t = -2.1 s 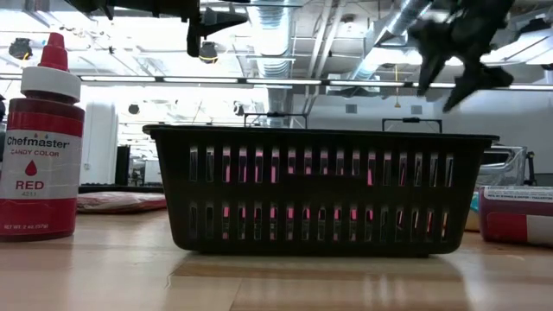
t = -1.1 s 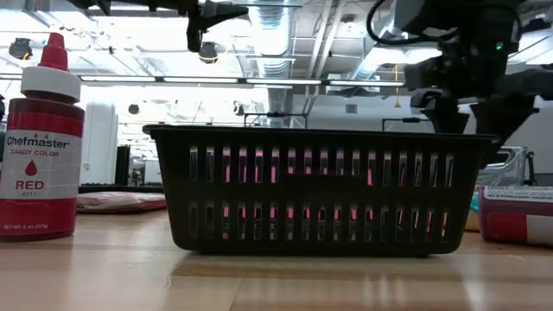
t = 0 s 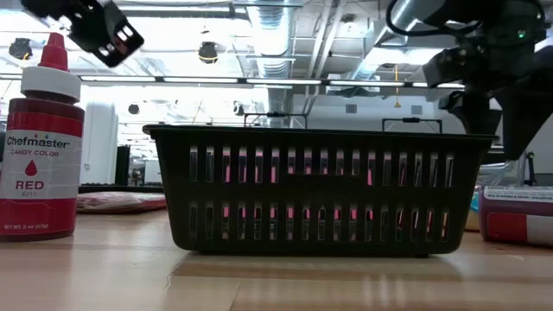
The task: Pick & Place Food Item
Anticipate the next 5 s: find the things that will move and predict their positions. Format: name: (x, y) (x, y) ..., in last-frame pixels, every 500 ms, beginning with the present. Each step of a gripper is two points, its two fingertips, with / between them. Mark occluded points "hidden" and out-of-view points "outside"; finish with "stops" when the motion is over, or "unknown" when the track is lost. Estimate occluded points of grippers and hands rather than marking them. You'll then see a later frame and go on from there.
red food coloring bottle: (41, 145) (41, 145) (41, 145) (44, 147) (77, 136) (222, 75) (320, 31) (339, 29) (358, 27) (367, 28) (410, 54)
robot's left gripper: (107, 45)/(69, 10) (110, 70)/(45, 26) (103, 77)/(24, 20) (107, 117)/(25, 73) (96, 117)/(65, 100) (231, 60)/(230, 50) (314, 31)/(317, 19) (353, 24)/(357, 11) (356, 26)/(360, 13) (350, 29)/(356, 11) (286, 16)/outside
robot's right gripper: (510, 161)/(479, 162) (527, 139)/(497, 144) (523, 110)/(492, 121) (531, 107)/(496, 118) (532, 106)/(497, 118) (452, 69)/(439, 81) (390, 39)/(392, 40) (371, 48)/(377, 45) (369, 47)/(375, 44) (371, 47)/(375, 46) (416, 71)/(421, 70)

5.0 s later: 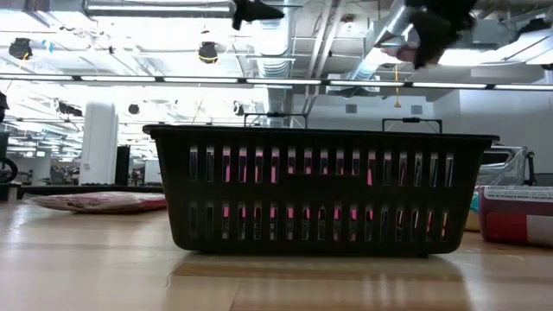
red food coloring bottle: (410, 54) (459, 124) hidden hidden hidden hidden hidden hidden hidden hidden hidden
robot's left gripper: (286, 16)/outside (261, 17)/outside (261, 3)/outside outside outside outside outside (258, 5)/outside stops
robot's right gripper: (416, 71)/(421, 70) (442, 145)/(454, 145) (443, 169)/(454, 168) (433, 187)/(445, 186) (435, 178)/(451, 177) (431, 137)/(444, 142) (473, 15)/(466, 40) (504, 122)/(486, 124) (510, 160)/(476, 156) (496, 191)/(469, 185) (487, 219)/(469, 215)

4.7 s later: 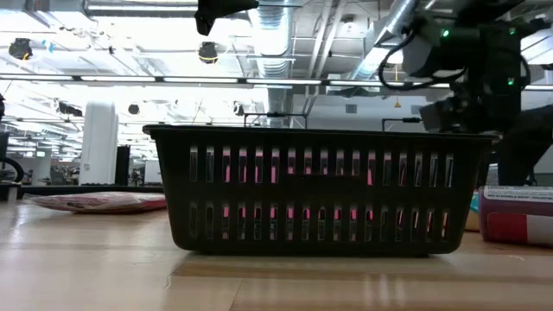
robot's left gripper: (258, 5)/outside (258, 5)/outside (258, 6)/outside (258, 16)/outside (259, 14)/outside (259, 12)/outside (258, 14)/outside (258, 15)/outside (260, 10)/outside (260, 4)/outside (260, 1)/outside
robot's right gripper: (506, 203)/(477, 199) (478, 215)/(467, 213) (429, 102)/(435, 105) (442, 123)/(453, 122) (447, 164)/(457, 162) (436, 147)/(456, 146) (467, 66)/(475, 80) outside outside outside outside

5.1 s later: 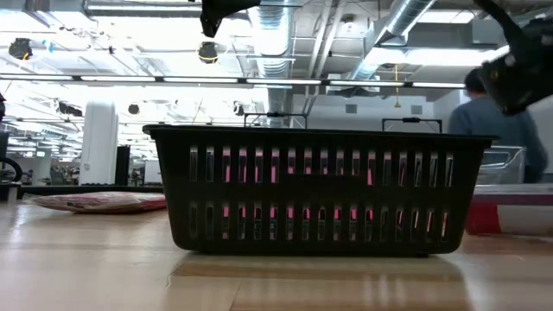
red food coloring bottle: (522, 210) (492, 93) (418, 99) hidden hidden hidden hidden hidden hidden hidden hidden
robot's left gripper: (260, 1)/outside (260, 2)/outside (261, 5)/outside (261, 4)/outside (259, 12)/outside (235, 56)/(238, 33) (185, 100)/(186, 71) (160, 164)/(164, 145) (153, 192)/(156, 177) (150, 203)/(153, 188) (149, 202)/(149, 187)
robot's right gripper: outside outside (430, 110)/(433, 109) (440, 146)/(443, 146) (445, 170)/(455, 170) (425, 137)/(443, 141) (419, 77)/(432, 88) (397, 22)/(402, 39) outside/(397, 17) outside/(394, 15) outside/(388, 17)

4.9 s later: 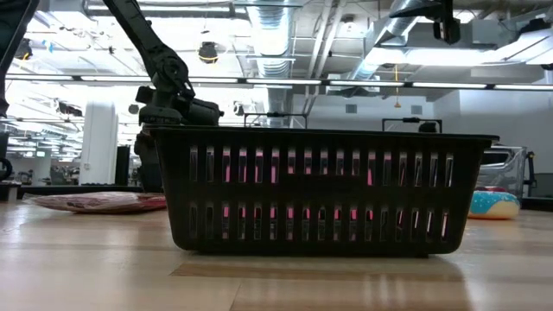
red snack packet: (102, 202) (123, 181) (144, 161) (174, 132) (238, 72) (283, 50) (301, 85) (307, 114) (296, 136) (302, 152) (301, 161)
robot's left gripper: (149, 202)/(151, 187) (150, 202)/(150, 198) (155, 165)/(155, 165) (162, 78)/(162, 78) (218, 8)/(218, 8) outside (300, 27)/(300, 27) (290, 69)/(290, 69) (289, 97)/(289, 97) (295, 108)/(295, 106) (290, 124)/(289, 110)
robot's right gripper: outside/(388, 17) outside/(386, 14) outside/(385, 11) outside/(385, 11) outside/(384, 14) outside/(381, 7) stops

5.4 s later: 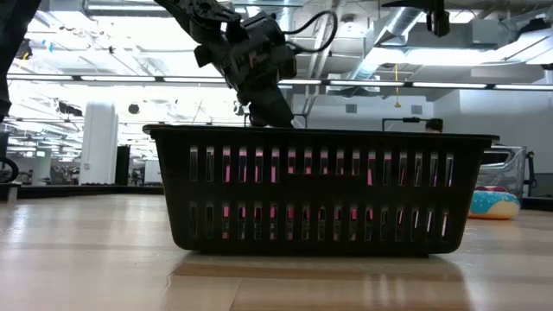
robot's left gripper: (290, 130)/(289, 120) (275, 89)/(277, 79) (238, 51)/(240, 40) (194, 38)/(197, 23) (180, 64)/(182, 45) (182, 64)/(182, 43) (184, 61)/(185, 38) (187, 53)/(187, 27) (186, 52)/(186, 25) (185, 49)/(184, 21) (191, 44)/(191, 15)
robot's right gripper: outside/(380, 5) (380, 1)/(383, 17) (393, 42)/(391, 57) (418, 116)/(407, 123) (402, 154)/(392, 160) (389, 175)/(382, 179) (391, 191)/(386, 193) (388, 202)/(386, 202) (391, 201)/(392, 203) (429, 95)/(426, 109) outside/(444, 27)

